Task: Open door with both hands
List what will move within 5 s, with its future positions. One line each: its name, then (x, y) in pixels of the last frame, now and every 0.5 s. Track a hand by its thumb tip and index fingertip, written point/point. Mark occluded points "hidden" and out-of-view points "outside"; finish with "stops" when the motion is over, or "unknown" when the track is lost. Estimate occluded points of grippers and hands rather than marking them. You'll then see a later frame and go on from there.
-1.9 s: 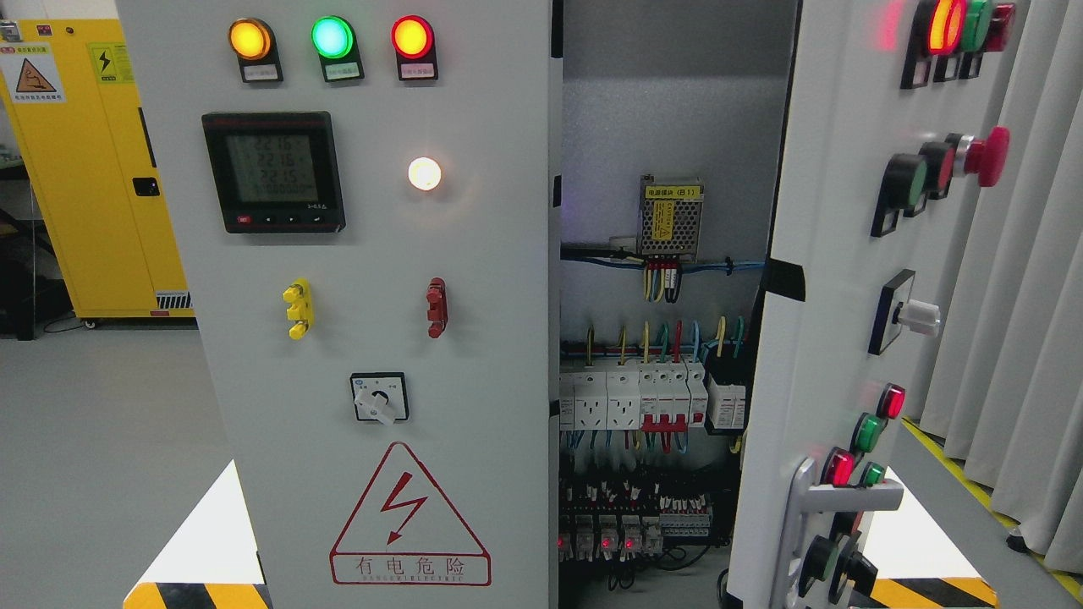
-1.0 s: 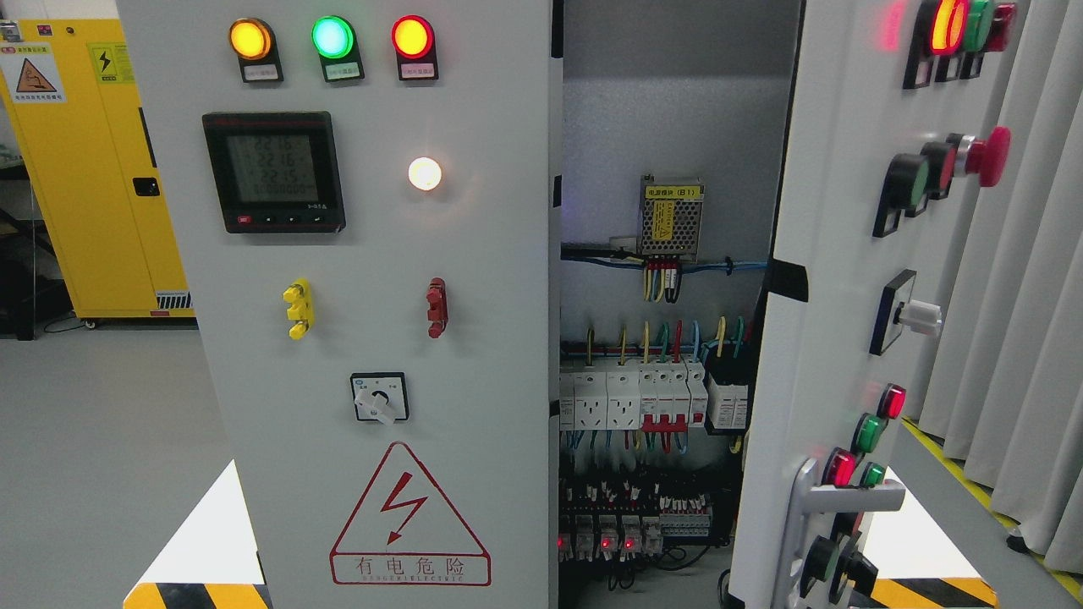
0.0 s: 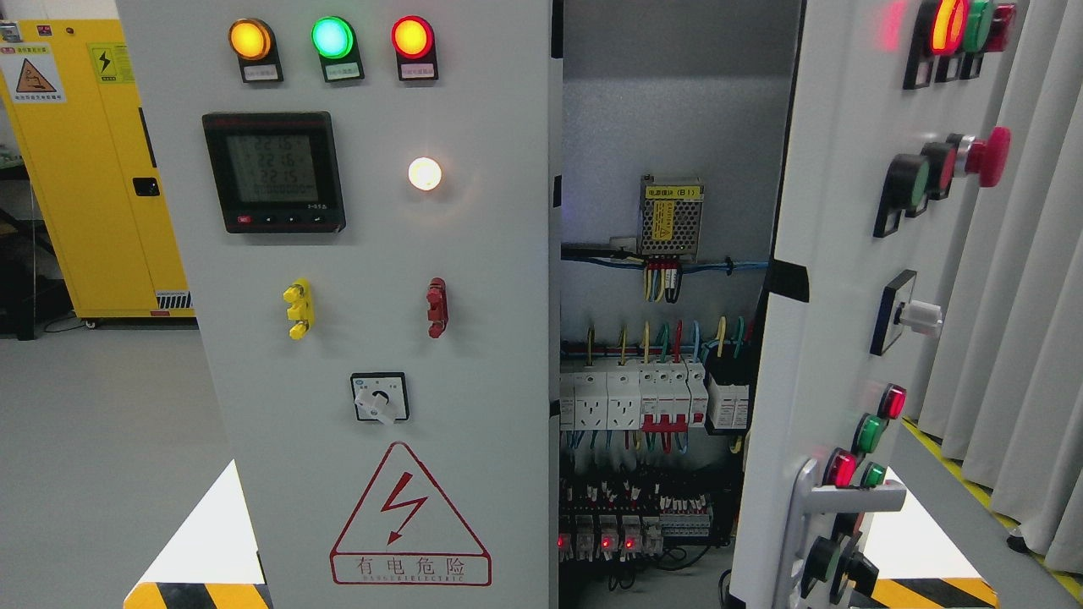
grey cabinet door with push buttons and handle: (861, 321) (862, 321) (862, 321) (863, 321) (863, 321) (863, 321) (863, 321) (914, 324) (965, 329) (1005, 331) (1026, 332)
left robot hand: outside outside outside (465, 572)/(569, 528) (548, 480)/(639, 448) (631, 389)/(710, 368) (713, 297)/(781, 288) (795, 306)/(874, 302) (876, 319)/(969, 318) (969, 357)/(1063, 351) (1053, 381)/(1081, 369)

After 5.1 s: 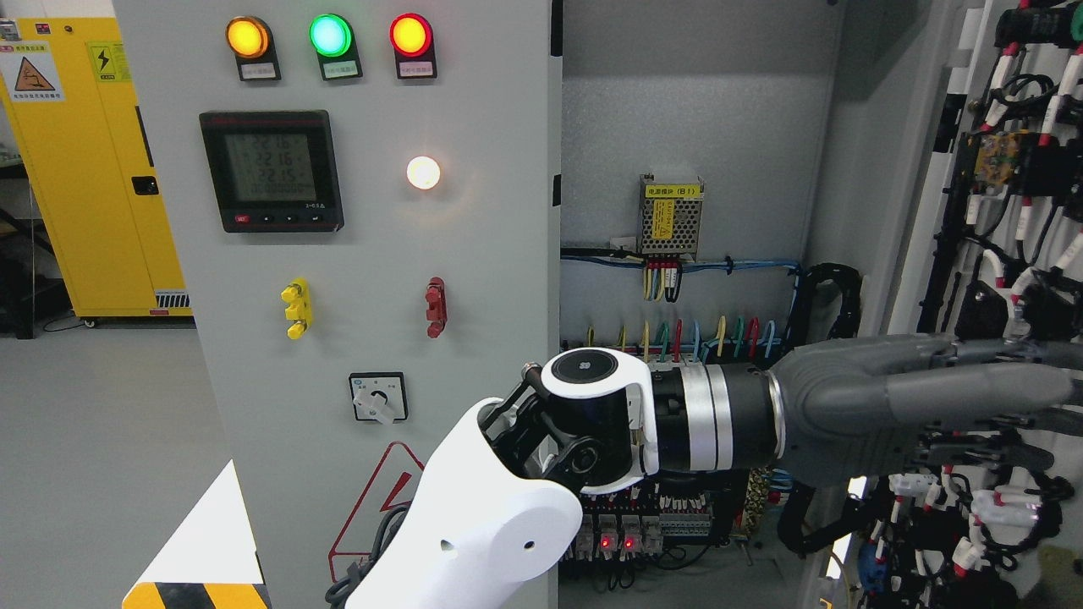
left robot hand: (1071, 386)/(1081, 372) (1081, 408)/(1081, 392) (1081, 450)/(1081, 430) (1081, 425)/(1081, 404) (923, 398)/(1002, 371) (663, 607)/(712, 586) outside outside outside outside outside

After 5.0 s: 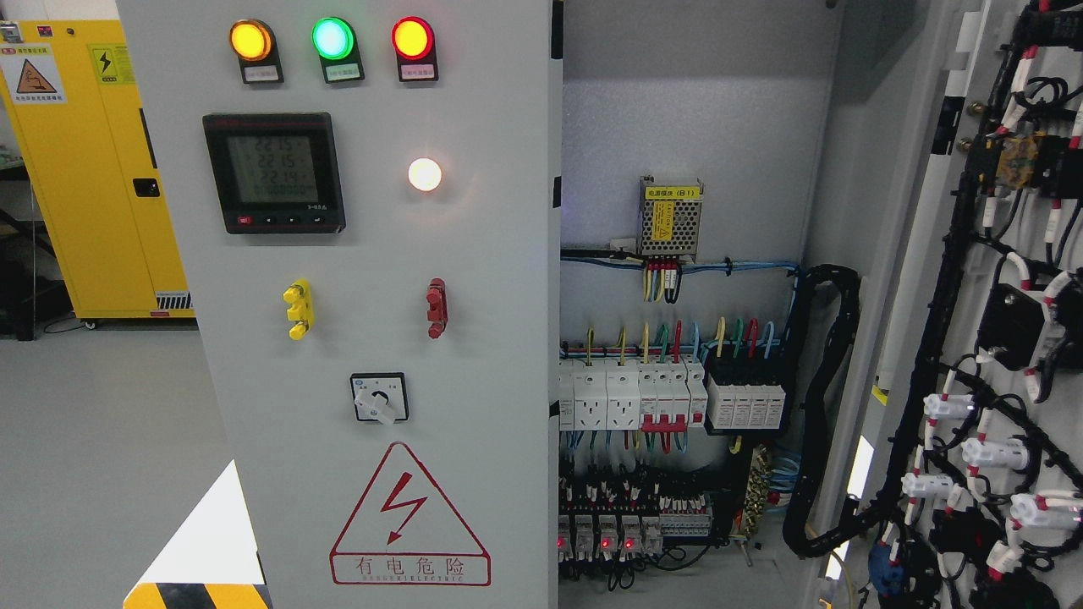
right robot hand: outside outside (648, 607)/(667, 546) (627, 544)/(647, 454) (592, 454)/(614, 362) (576, 420)/(600, 341) (560, 387)/(585, 319) (554, 369)/(577, 305) (558, 350)/(574, 294) (558, 347)/(557, 288) (566, 341)/(551, 285)

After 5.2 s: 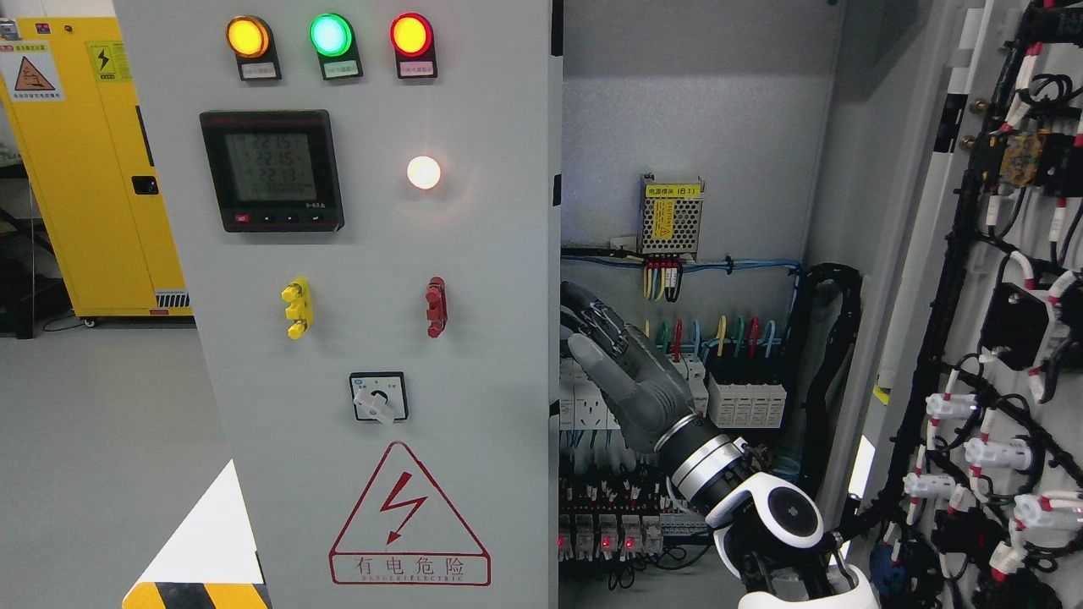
grey cabinet door with meter and warning sign: (369, 315) (369, 315) (369, 315) (369, 315) (369, 315) (337, 318) (284, 324) (231, 330) (159, 334) (88, 338) (81, 338)
right robot hand: (572, 338)/(552, 284) (582, 335)/(553, 283) (584, 330)/(548, 279) (583, 330)/(541, 282) (582, 330)/(534, 285) (584, 331)/(531, 286) (587, 334)/(530, 286) (591, 337)/(530, 286) (529, 433)/(467, 372) (467, 531)/(403, 459) (343, 607)/(275, 573)

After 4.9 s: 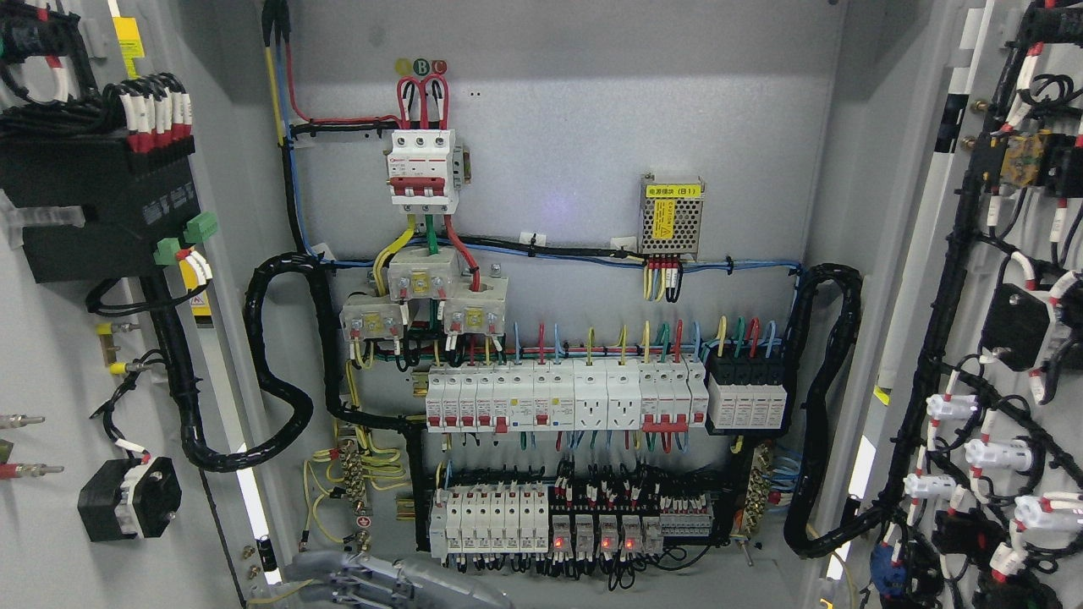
robot's right hand: (338, 596) outside outside outside outside outside outside outside outside outside outside

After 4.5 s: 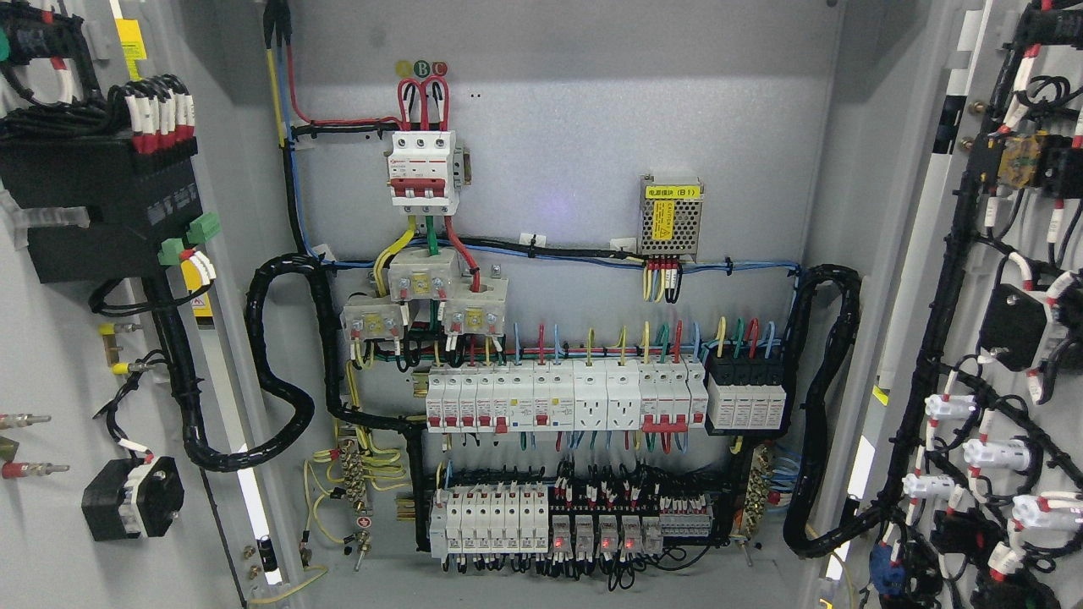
grey cabinet door with push buttons and handle: (1041, 332) (1041, 332) (1041, 332) (1041, 332) (1041, 332) (1045, 332) (1059, 332) (1066, 332) stops
grey cabinet door with meter and warning sign: (81, 338) (81, 338) (81, 338) (78, 338) (62, 338) (46, 336) (33, 334) (27, 332) (22, 331) stops

